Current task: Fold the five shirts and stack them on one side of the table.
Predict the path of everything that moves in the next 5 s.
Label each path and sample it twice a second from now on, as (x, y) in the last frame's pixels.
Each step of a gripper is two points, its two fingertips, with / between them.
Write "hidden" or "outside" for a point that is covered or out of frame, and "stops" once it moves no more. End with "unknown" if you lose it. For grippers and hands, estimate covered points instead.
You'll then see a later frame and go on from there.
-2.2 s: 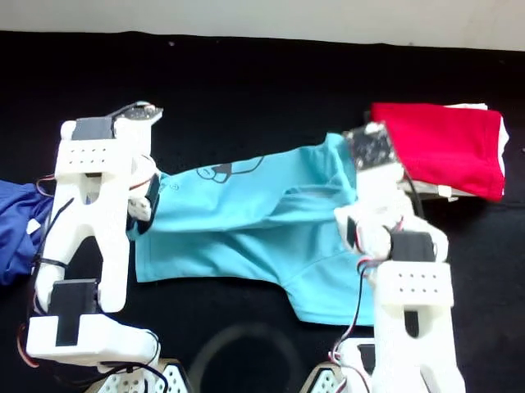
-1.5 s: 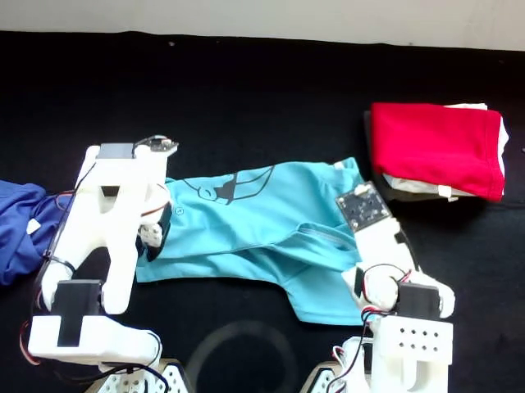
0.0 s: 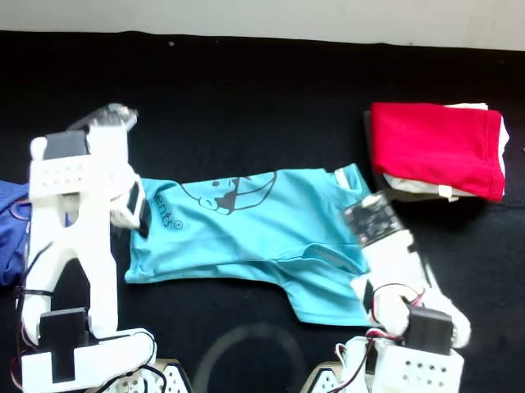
turquoise printed T-shirt: (262, 236) (262, 236) (262, 236) (262, 235) (262, 234) (262, 234) (262, 229) (262, 220) stops
left gripper: (144, 238)/(119, 236) (142, 195)/(126, 197) (150, 188)/(141, 189) (137, 186)/(129, 187) (136, 182)/(128, 182) (146, 186)/(139, 186) (142, 184)/(134, 183) (130, 174)/(123, 175) (137, 164)/(128, 165) (150, 184)/(142, 183) (158, 244)/(150, 241)
right gripper: (368, 309)/(393, 298) (336, 235)/(360, 227) (313, 196)/(329, 191) (327, 186)/(337, 183) (335, 172)/(344, 171) (325, 175)/(334, 173) (324, 173)/(333, 170) (329, 162)/(338, 160) (338, 146)/(347, 144) (346, 137)/(355, 136) (358, 152)/(367, 150)

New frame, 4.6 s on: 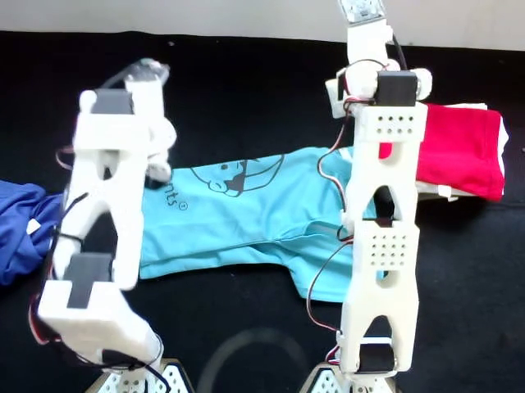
left gripper: (153, 189)/(144, 188) (160, 257)/(151, 254) (159, 262)/(150, 259) (158, 257)/(149, 255) (152, 257)/(144, 254) (151, 257)/(143, 254) (151, 257)/(143, 254) (151, 257)/(143, 254) (151, 257)/(143, 254) (153, 257)/(144, 254) (151, 269)/(143, 265)
right gripper: (348, 136)/(357, 134) (361, 156)/(370, 154) (354, 198)/(363, 196) (341, 225)/(350, 222) (322, 254)/(330, 251) (329, 254)/(337, 251) (341, 251)/(349, 248) (352, 248)/(360, 246) (363, 245)/(372, 244) (379, 244)/(387, 244) (385, 242)/(394, 242)

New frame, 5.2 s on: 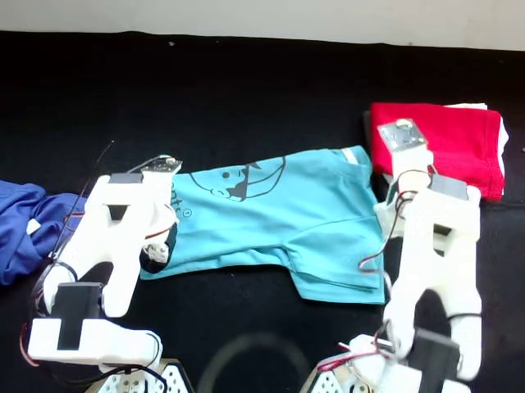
left gripper: (151, 273)/(143, 269) (151, 273)/(143, 269) (151, 273)/(143, 269) (151, 273)/(143, 269) (150, 277)/(142, 273) (148, 282)/(140, 278) (141, 282)/(132, 279) (136, 268)/(128, 265) (137, 245)/(129, 243) (139, 238)/(131, 235) (138, 226)/(130, 224)
right gripper: (388, 242)/(396, 242) (365, 258)/(373, 256) (342, 274)/(350, 270) (319, 290)/(326, 285) (327, 299)/(335, 294) (330, 301)/(338, 297) (342, 276)/(350, 273) (353, 261)/(361, 259) (365, 254)/(373, 253) (369, 232)/(378, 231) (356, 205)/(364, 204)

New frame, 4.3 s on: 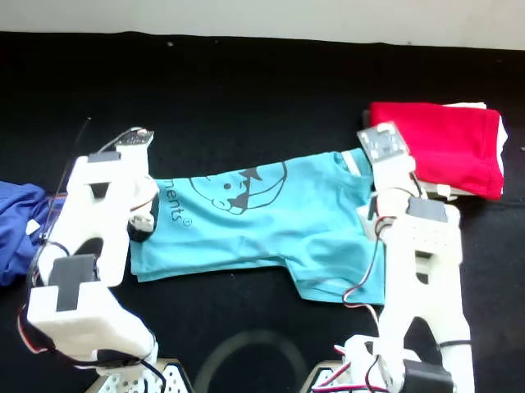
left gripper: (139, 242)/(131, 240) (138, 231)/(130, 228) (137, 219)/(130, 217) (136, 207)/(129, 205) (129, 212)/(121, 210) (133, 230)/(124, 228) (136, 248)/(128, 246) (138, 255)/(130, 253) stops
right gripper: (375, 243)/(383, 242) (361, 216)/(369, 215) (348, 189)/(356, 187) (334, 161)/(342, 160) (345, 150)/(354, 148) (342, 200)/(350, 198) (339, 249)/(347, 247) (347, 275)/(355, 272) (354, 277)/(362, 274) (341, 294)/(351, 289) (337, 303)/(354, 302)

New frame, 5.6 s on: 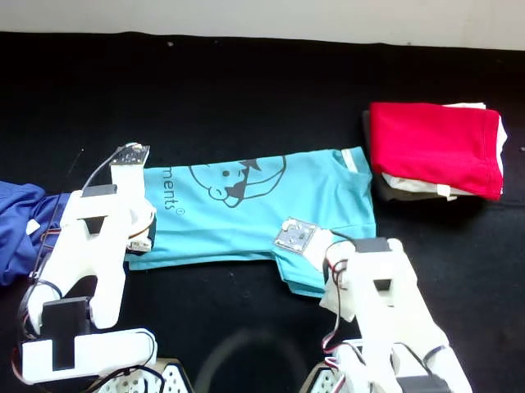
turquoise printed T-shirt: (259, 215) (258, 214) (248, 203) stops
left gripper: (138, 255)/(130, 253) (138, 255)/(130, 253) (138, 255)/(130, 253) (138, 255)/(130, 253) (138, 255)/(130, 253) (138, 255)/(130, 253) (138, 255)/(130, 253) (138, 255)/(130, 253) (137, 253)/(128, 251) (135, 250)/(126, 247) (134, 222)/(103, 228)
right gripper: (341, 311)/(361, 305) (351, 300)/(358, 295) (356, 214)/(363, 210) (320, 189)/(327, 185) (314, 181)/(336, 174) (269, 207)/(285, 201) (262, 219)/(274, 213) (254, 230)/(264, 225) (269, 230)/(279, 225) (300, 222)/(309, 218) (349, 228)/(359, 226)

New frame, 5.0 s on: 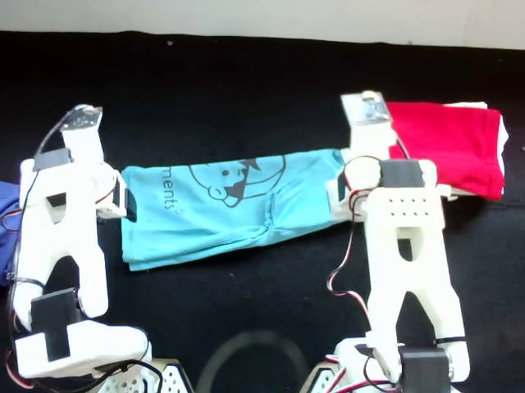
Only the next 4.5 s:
turquoise printed T-shirt: (244, 204) (244, 204) (237, 204) (185, 205) (220, 203) (245, 202) (250, 201) (251, 197) stops
left gripper: (134, 222)/(103, 228) (142, 233)/(110, 237) (130, 227)/(121, 227) (72, 224)/(65, 226) (162, 187)/(155, 186) (249, 185)/(242, 181) (291, 192)/(278, 185) (282, 186)/(265, 178) (258, 186)/(250, 182) (288, 210)/(281, 204)
right gripper: (349, 228)/(359, 226) (377, 241)/(386, 241) (378, 243)/(388, 243) (371, 268)/(381, 269) (383, 298)/(392, 301) (386, 305)/(395, 307) stops

